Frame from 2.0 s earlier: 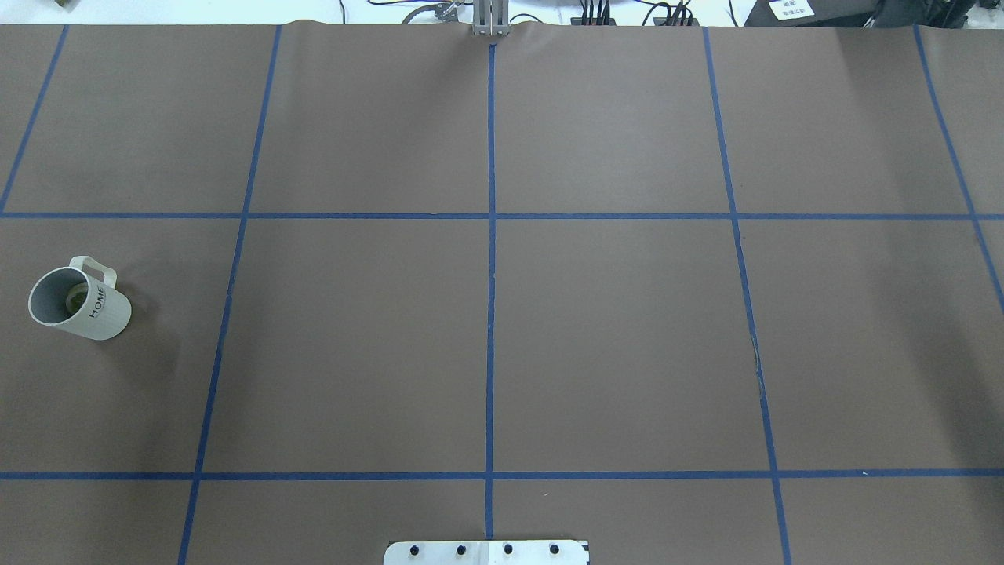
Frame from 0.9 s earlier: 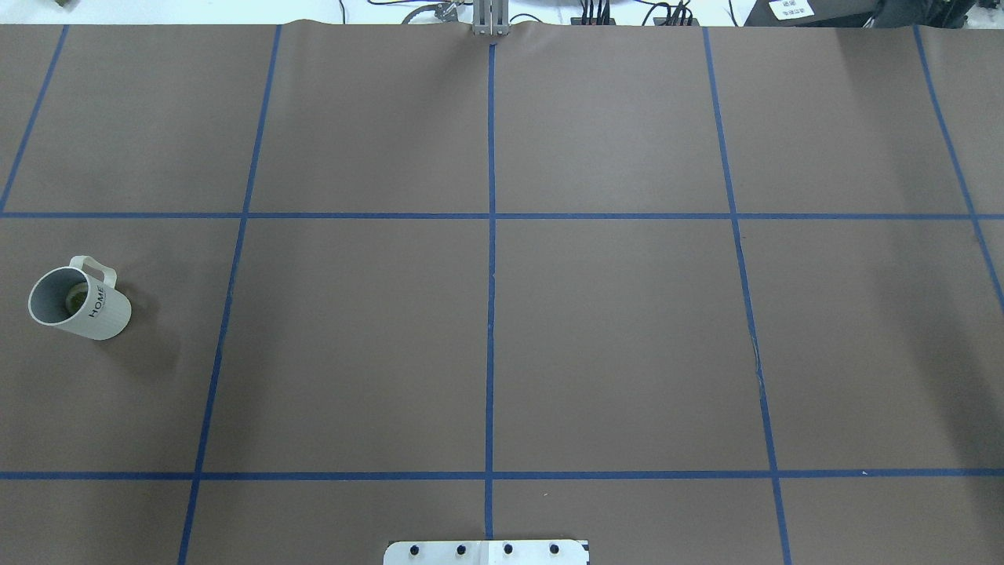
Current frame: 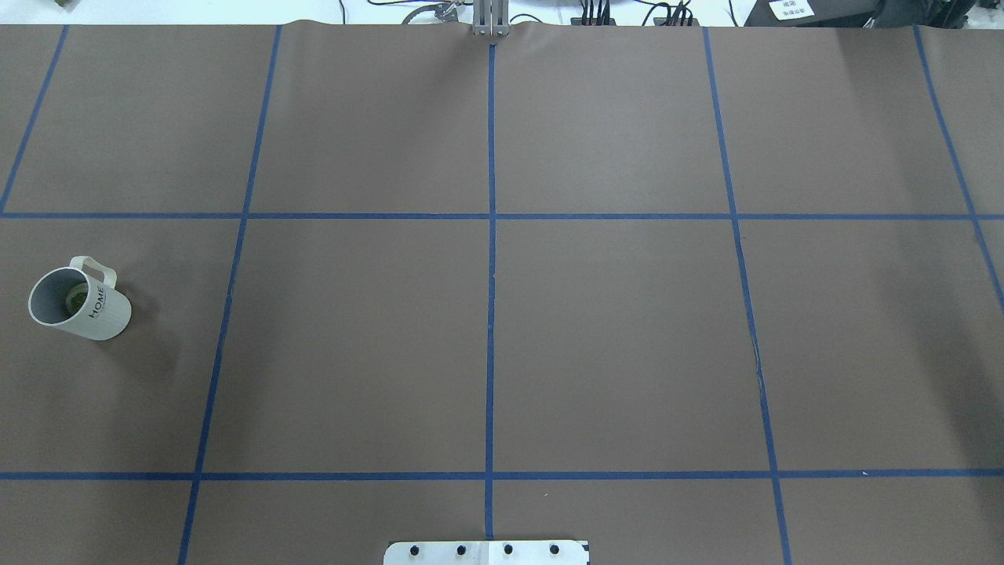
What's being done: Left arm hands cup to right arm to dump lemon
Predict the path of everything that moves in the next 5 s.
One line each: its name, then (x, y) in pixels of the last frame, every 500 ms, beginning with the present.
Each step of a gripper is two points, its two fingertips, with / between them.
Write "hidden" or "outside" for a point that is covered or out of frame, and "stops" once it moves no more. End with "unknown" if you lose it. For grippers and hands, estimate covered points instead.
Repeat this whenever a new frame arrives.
white mug: (82, 303) (82, 303) (82, 303) (82, 303) (82, 303) (94, 291) (116, 242) (192, 197) (268, 152) (334, 126) (388, 125)
lemon slice: (77, 297) (77, 297) (77, 297) (77, 297) (77, 297) (91, 285) (111, 238) (187, 191) (263, 145) (329, 119) (383, 118)
robot's left gripper: outside outside outside/(54, 276) (18, 290)/(72, 293) (39, 298)/(67, 300) (56, 291)/(58, 291) (74, 247)/(76, 247) (129, 192)/(131, 192) (225, 141)/(227, 141) (321, 121)/(323, 120) (367, 121)/(370, 120)
robot's right gripper: outside outside outside outside outside outside outside (941, 214)/(986, 194) (809, 146)/(855, 125) (665, 116)/(718, 98) (579, 142)/(636, 120)

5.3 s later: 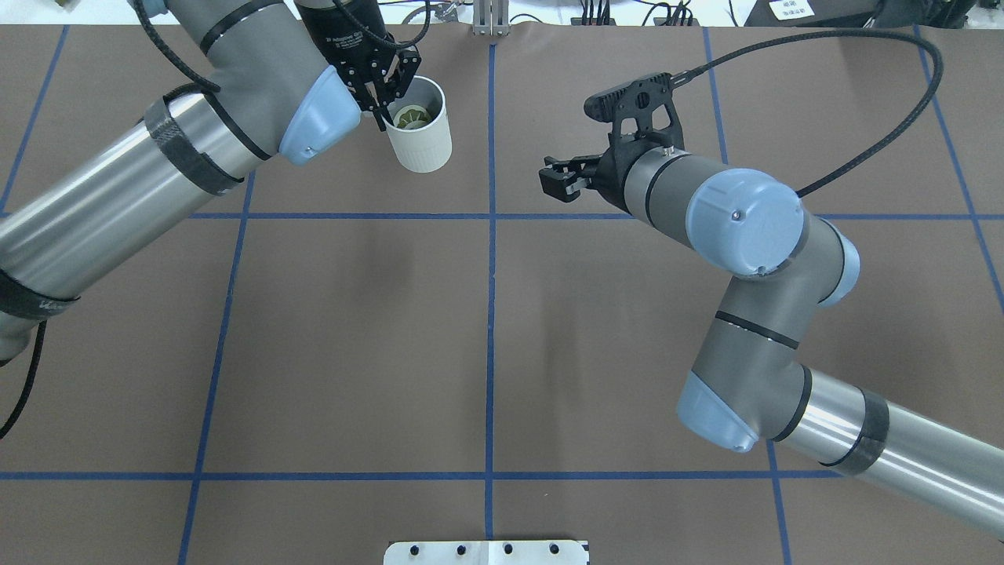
white mug: (417, 124) (449, 121) (474, 118) (494, 123) (510, 137) (514, 142) (521, 149) (531, 163) (535, 170) stops
lemon slice: (413, 118) (443, 113) (468, 110) (487, 116) (504, 129) (508, 135) (515, 142) (524, 160) (529, 169) (532, 176) (531, 178)
robot's left gripper: (386, 126)/(388, 125) (420, 120)/(422, 119) (446, 120)/(448, 119) (466, 126)/(468, 125) (481, 140)/(483, 139) (485, 146)/(488, 145) (491, 153)/(493, 152) (501, 172)/(504, 171) (505, 182)/(507, 181) (507, 188)/(509, 186) (505, 191)/(508, 189)
robot's right gripper: (549, 163)/(607, 141) (512, 186)/(572, 163) (500, 193)/(559, 170) stops

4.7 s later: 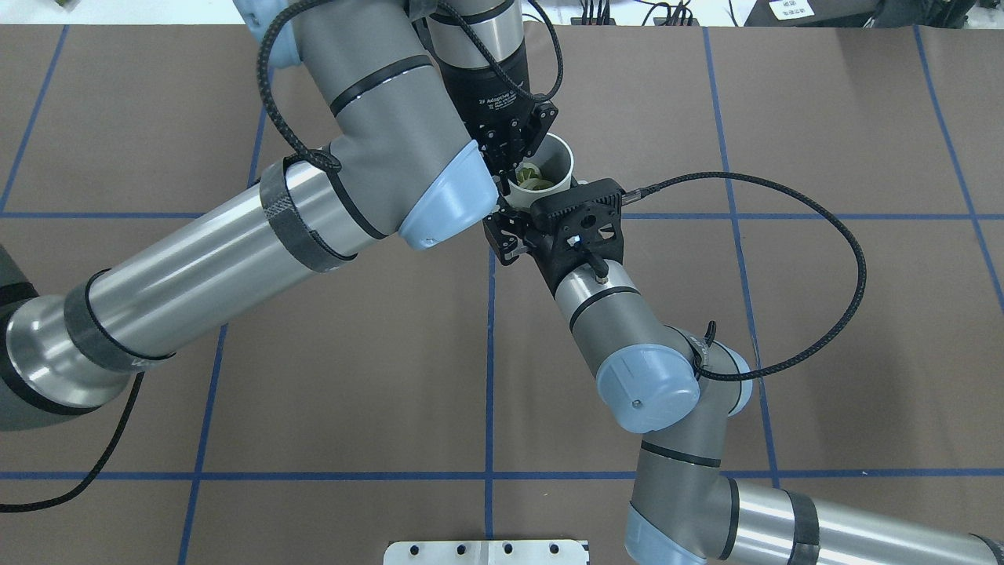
white mug: (538, 176) (536, 177) (532, 182) (567, 179) (667, 162) (795, 141) (899, 125) (957, 116) hidden hidden hidden
lemon slice: (532, 177) (530, 180) (527, 184) (561, 185) hidden hidden hidden hidden hidden hidden hidden
robot's left gripper: (506, 189)/(509, 188) (505, 191)/(508, 190) (491, 200)/(527, 182) (454, 173)/(526, 136) (426, 168)/(496, 133) (416, 176)/(483, 142) (409, 180)/(475, 148) (410, 187)/(475, 156) (412, 192)/(478, 161) (415, 196)/(480, 166) (418, 200)/(483, 170)
robot's right gripper: (497, 194)/(561, 176) (498, 195)/(557, 178) (498, 198)/(556, 181) (510, 196)/(568, 180) (621, 189)/(675, 176) (743, 139)/(795, 127) (851, 115)/(905, 105) (963, 166)/outside outside outside outside

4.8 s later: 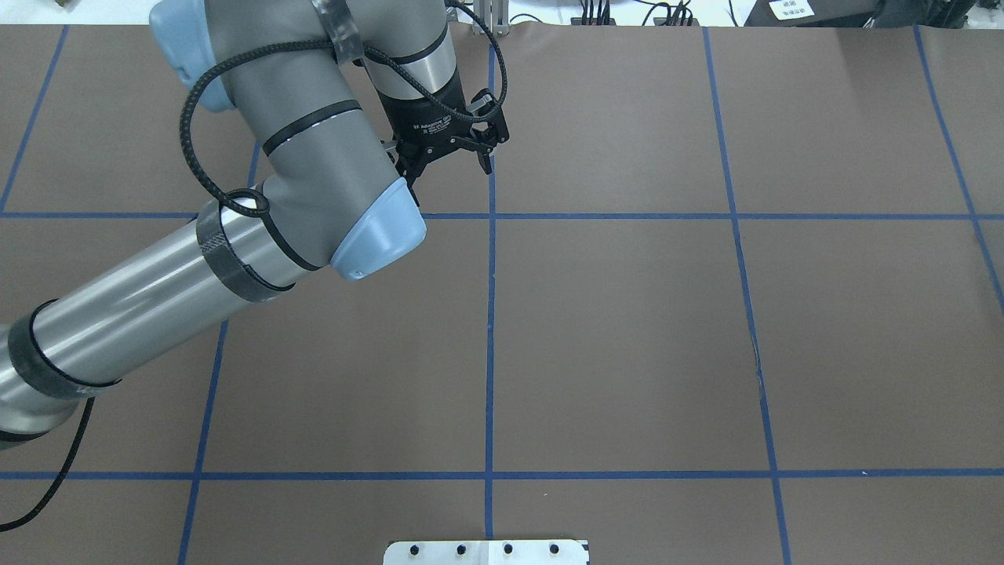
robot's left gripper: (417, 200)/(483, 170) (419, 199)/(484, 169) (419, 197)/(484, 166) (417, 193)/(483, 164) (418, 191)/(484, 161) (417, 188)/(483, 158) (416, 185)/(482, 156) (417, 182)/(483, 153) (418, 178)/(484, 149) stops

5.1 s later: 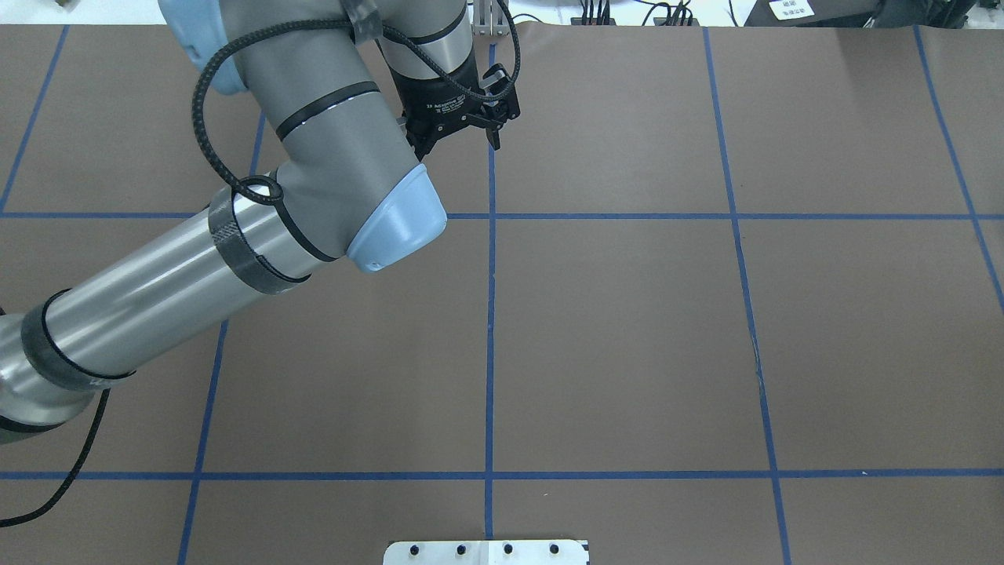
white mug: hidden hidden hidden hidden hidden hidden hidden (954, 55) (828, 54) (721, 85) (638, 120)
robot's left gripper: (424, 175)/(491, 145) (423, 173)/(490, 143) (423, 166)/(491, 136) (422, 164)/(490, 134) (421, 162)/(490, 133) (418, 162)/(487, 134) (413, 158)/(482, 131) (391, 126)/(462, 102) (380, 101)/(448, 78) (379, 90)/(444, 67) (388, 84)/(453, 60)
robot's right gripper: outside outside outside outside outside outside outside (936, 51)/(948, 86) (776, 52)/(813, 71) (661, 98)/(709, 104) (599, 135)/(650, 135)

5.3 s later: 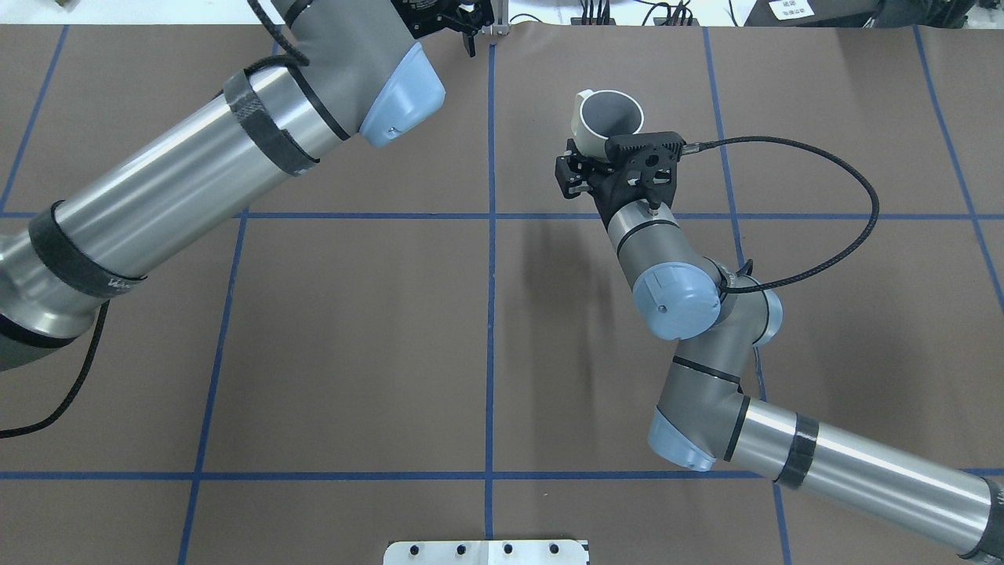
white mug: (606, 129) (579, 137) (549, 141) stops
robot's left gripper: (403, 79)/(468, 55) (453, 104)/(519, 78) (476, 122)/(542, 96) (485, 138)/(545, 116) (485, 140)/(538, 120) (487, 143)/(534, 126) (490, 149)/(533, 133) (496, 154)/(532, 142) (513, 151)/(516, 150) (512, 150)/(514, 149) (509, 140)/(512, 139)
robot's right gripper: (572, 145)/(624, 142) (542, 154)/(595, 149) (518, 159)/(572, 153) (509, 154)/(564, 147) (507, 157)/(562, 150) (505, 157)/(560, 151) (504, 156)/(560, 150) (505, 156)/(561, 150) (508, 157)/(564, 151) (510, 169)/(572, 162) (503, 183)/(565, 175)

